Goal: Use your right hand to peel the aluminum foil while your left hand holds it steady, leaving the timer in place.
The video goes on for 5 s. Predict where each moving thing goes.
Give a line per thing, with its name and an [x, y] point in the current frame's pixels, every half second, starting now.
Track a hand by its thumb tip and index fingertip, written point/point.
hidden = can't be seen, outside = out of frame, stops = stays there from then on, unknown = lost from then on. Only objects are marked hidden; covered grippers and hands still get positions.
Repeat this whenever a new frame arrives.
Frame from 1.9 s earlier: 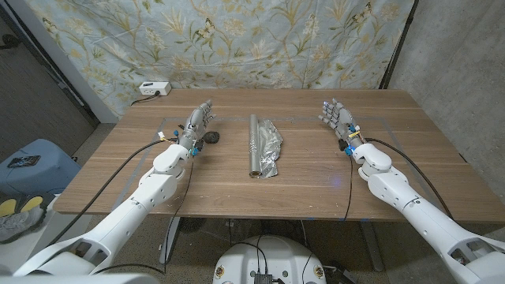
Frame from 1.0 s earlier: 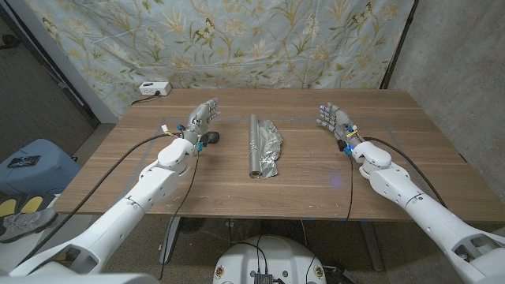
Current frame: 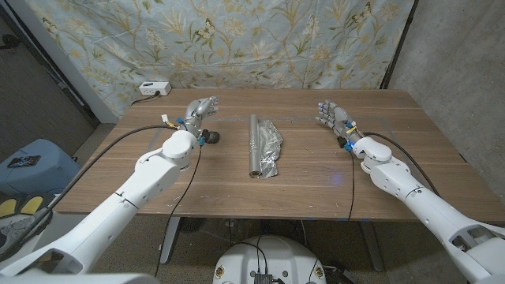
left robot hand: [217, 98]/[218, 103] [221, 98]/[219, 104] [225, 98]/[220, 106] [232, 100]/[225, 111] [240, 101]/[233, 116] [246, 105]/[237, 119] [247, 108]/[236, 122] [247, 112]/[235, 125] [248, 114]/[236, 127] [249, 117]/[236, 129] [251, 118]/[238, 132]
right robot hand: [320, 104]/[325, 102] [321, 103]/[327, 100] [323, 102]/[328, 99] [320, 100]/[326, 97] [321, 98]/[328, 95] [324, 97]/[330, 95] [325, 96]/[332, 94] [326, 96]/[333, 94] [328, 95]/[335, 94] stops

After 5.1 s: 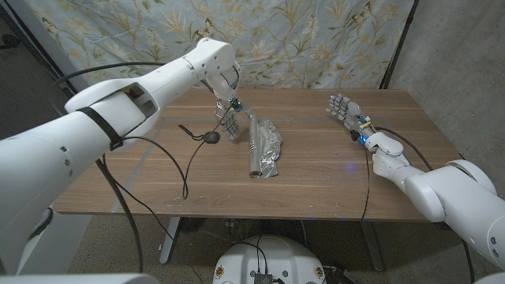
left robot hand: [252, 118]/[238, 133] [255, 118]/[241, 135] [255, 119]/[244, 136] [255, 119]/[246, 137] [255, 119]/[248, 138] [254, 119]/[249, 136] [254, 119]/[250, 136] [254, 120]/[249, 137] stops
right robot hand: [331, 97]/[339, 95] [332, 99]/[339, 96] [334, 101]/[341, 98] [335, 103]/[342, 101] [336, 105]/[344, 103] stops

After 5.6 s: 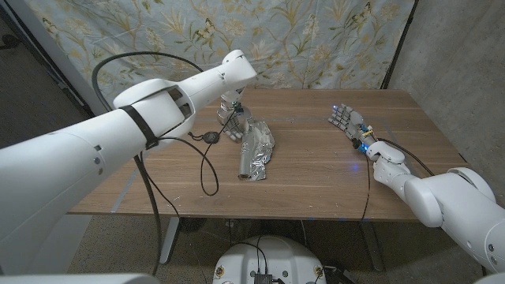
aluminum foil roll: [254, 149] [259, 146] [262, 146] [264, 138] [267, 133] [270, 126] [273, 119] [276, 114] [279, 110] [280, 106] [282, 104]
left robot hand: [250, 123]/[244, 137] [254, 122]/[248, 130] [256, 122]/[250, 130] [255, 110]/[250, 122] [253, 102]/[251, 119] [251, 97]/[254, 117] [250, 95]/[255, 112] [250, 94]/[258, 109] [250, 93]/[260, 107] [251, 95]/[262, 107] [253, 96]/[264, 107]
right robot hand: [335, 106]/[341, 105] [332, 107]/[339, 106] [329, 108]/[335, 106] [326, 108]/[331, 106] [325, 105]/[331, 103] [324, 103]/[329, 101] [321, 104]/[326, 102] [319, 106]/[324, 104] [316, 108]/[321, 106] [311, 110]/[316, 108] [309, 113]/[313, 110]

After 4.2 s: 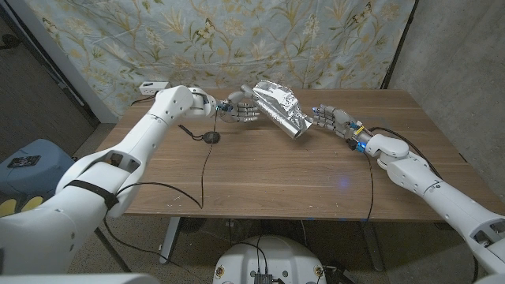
aluminum foil roll: [279, 108] [281, 105] [283, 103] [285, 101] [286, 100] [288, 99] [289, 99] [291, 103] [294, 106] [296, 110] [299, 110]
left robot hand: [250, 93]/[260, 106] [252, 96]/[262, 107] [254, 96]/[265, 106] [256, 95]/[268, 104] [258, 95]/[270, 104] [261, 95]/[272, 103] [263, 95]/[274, 104] [265, 97]/[277, 106] [268, 98]/[280, 109] [272, 101]/[282, 111] [274, 101]/[284, 111]
right robot hand: [314, 109]/[319, 106] [309, 110]/[314, 108] [310, 116]/[314, 112] [311, 119]/[315, 115] [315, 115]/[319, 112] [320, 111]/[324, 107] [322, 110]/[327, 105] [325, 104]/[328, 100] [327, 97]/[330, 92] [327, 85]/[327, 90] [319, 82]/[325, 90]

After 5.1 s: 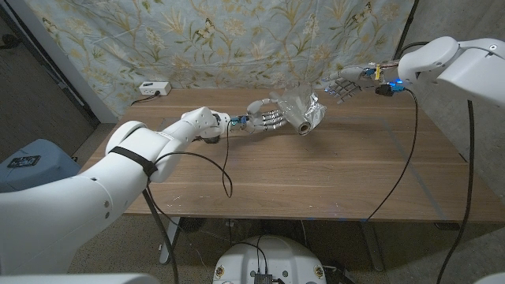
aluminum foil roll: [299, 110] [300, 108] [300, 107] [298, 107] [291, 110] [285, 114] [283, 116] [283, 115] stops
left robot hand: [275, 101]/[285, 110] [277, 99]/[287, 109] [279, 98]/[288, 108] stops
right robot hand: [317, 82]/[324, 90] [317, 83]/[325, 91] [317, 84]/[326, 91] [317, 85]/[327, 92] [318, 86]/[326, 92] [318, 86]/[326, 92] [317, 85]/[324, 95] [309, 85]/[318, 95] [301, 86]/[312, 96] [298, 85]/[310, 96] [294, 85]/[307, 97]

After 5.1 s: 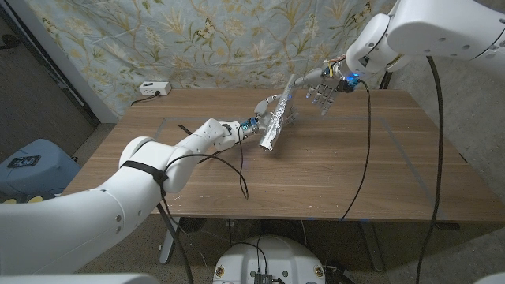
right robot hand: [294, 85]/[307, 97] [286, 88]/[303, 99] [287, 89]/[301, 101] [287, 90]/[300, 103] [282, 95]/[297, 105] [281, 99]/[292, 110] [282, 101]/[290, 114] [284, 101]/[289, 116] stops

